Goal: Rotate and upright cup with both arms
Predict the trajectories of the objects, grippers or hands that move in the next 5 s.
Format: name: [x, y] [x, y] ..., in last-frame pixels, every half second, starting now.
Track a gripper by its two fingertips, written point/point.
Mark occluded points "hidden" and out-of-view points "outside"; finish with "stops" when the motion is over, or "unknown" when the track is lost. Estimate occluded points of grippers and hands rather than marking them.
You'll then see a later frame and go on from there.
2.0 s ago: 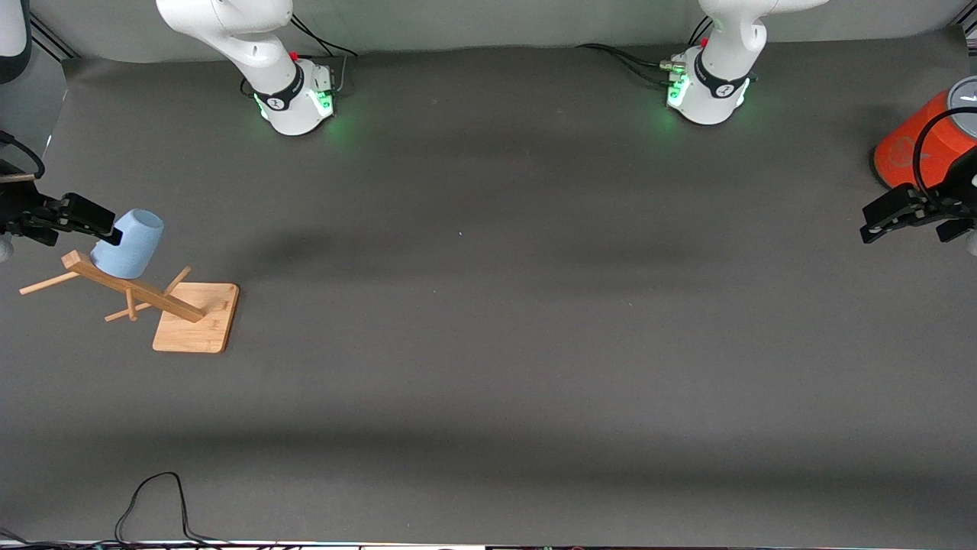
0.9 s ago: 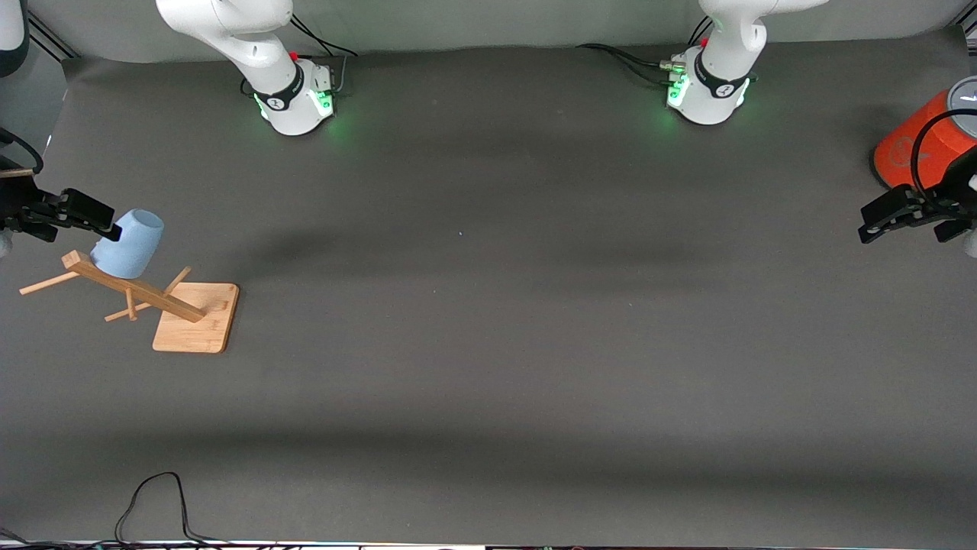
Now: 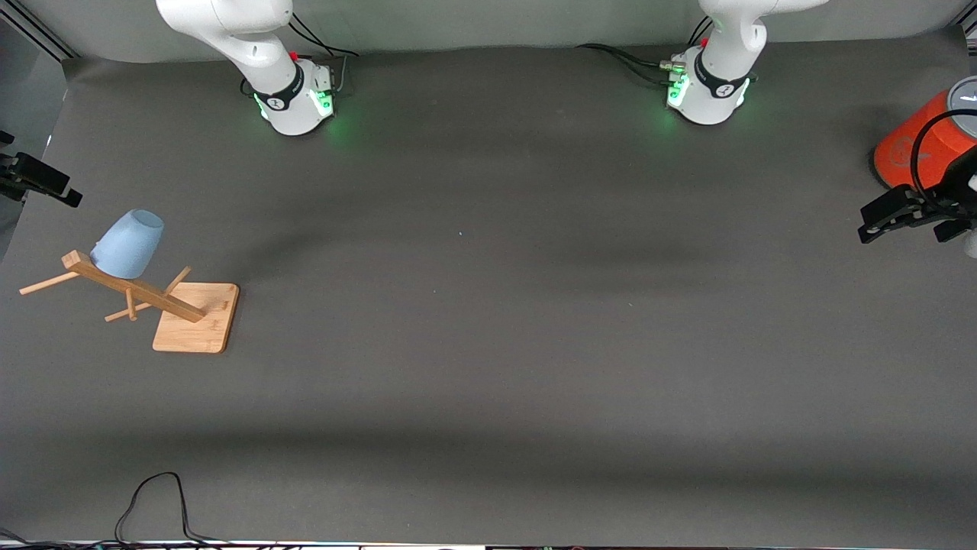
light blue cup: [130, 244] [130, 244] [130, 244] [130, 244] [129, 242] [129, 242] [130, 243] [131, 239] [143, 218] [205, 197] [337, 186]
robot's right gripper: [25, 196]/[78, 202] [37, 198]/[81, 216] [50, 193]/[77, 226] [87, 215]/[113, 248] [105, 221]/[129, 253] [113, 225]/[135, 258] [119, 232]/[138, 259] [121, 231]/[140, 257] [131, 207]/[152, 233] [190, 186]/[209, 215] [327, 171]/[342, 205]

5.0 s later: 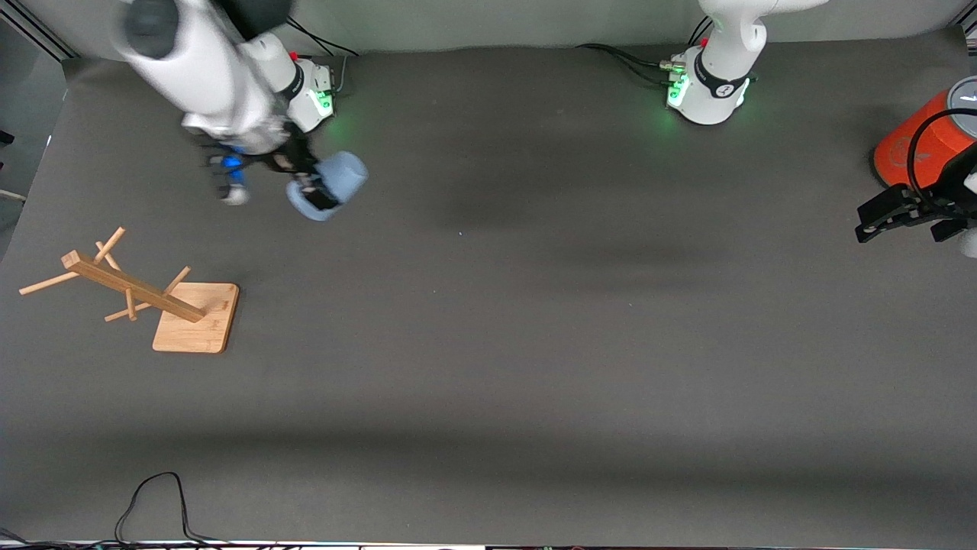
light blue cup: [328, 185] [452, 206] [497, 238] [505, 248] [507, 253] [507, 254] [507, 249] [507, 242] stops
robot's left gripper: [862, 236]/[933, 235] [856, 234]/[925, 233] [858, 234]/[927, 233] [856, 235]/[924, 232] [826, 239]/[892, 231] [791, 250]/[854, 242] [755, 261]/[814, 252] [650, 267]/[706, 253] [547, 251]/[599, 238] [505, 225]/[549, 209] [482, 239]/[521, 223]
robot's right gripper: [318, 170]/[333, 204] [446, 188]/[455, 223] [492, 224]/[495, 257] [501, 234]/[502, 264] [503, 237]/[504, 268] [511, 235]/[511, 273] [454, 194]/[463, 241] [274, 179]/[306, 222] [138, 194]/[185, 219] [75, 218]/[130, 221] [60, 229]/[118, 229]

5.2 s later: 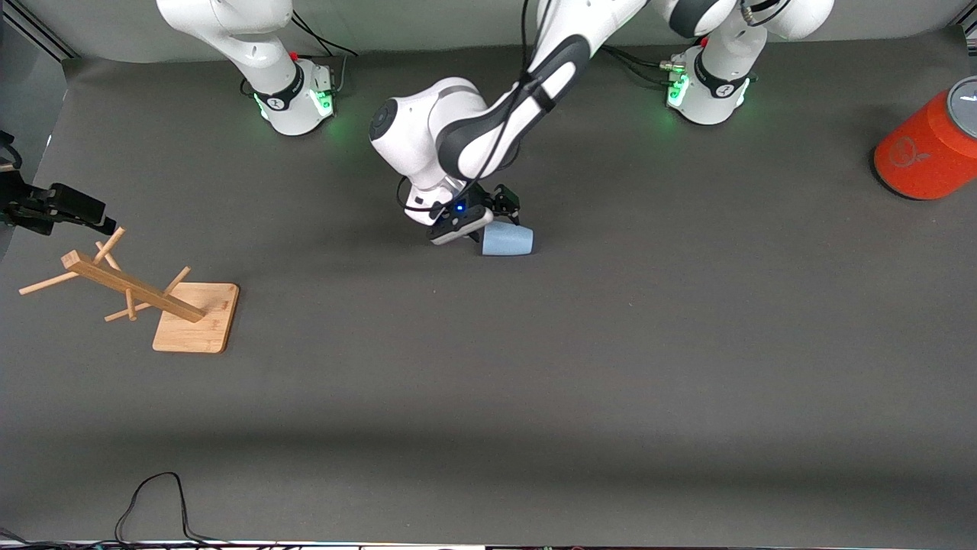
light blue cup: [507, 238] [510, 238] [516, 238] [514, 237] [506, 239] [500, 240] [530, 248] [539, 253] stops
robot's left gripper: [479, 237]/[515, 222] [478, 237]/[508, 224] [496, 239]/[505, 235] [506, 234]/[511, 232] [501, 228]/[503, 227] [515, 232]/[517, 230] [550, 233]/[553, 231] [554, 242]/[556, 240] [547, 241]/[548, 239] [548, 243]/[549, 241] [539, 252]/[555, 229]

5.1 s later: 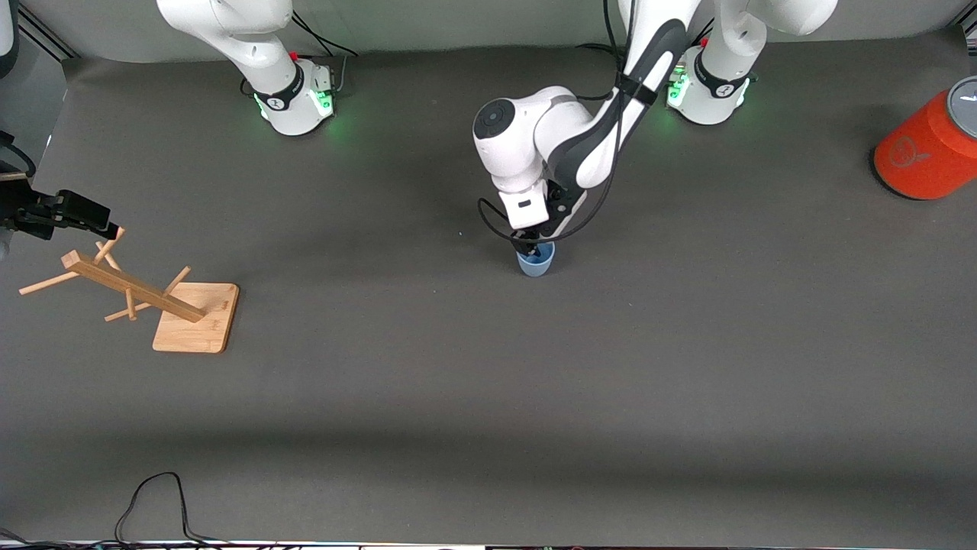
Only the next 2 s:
robot's left gripper: [537, 252]/[556, 226] [543, 246]/[578, 219] [638, 238]/[691, 219] [768, 212]/[830, 201] [827, 185]/[893, 176]

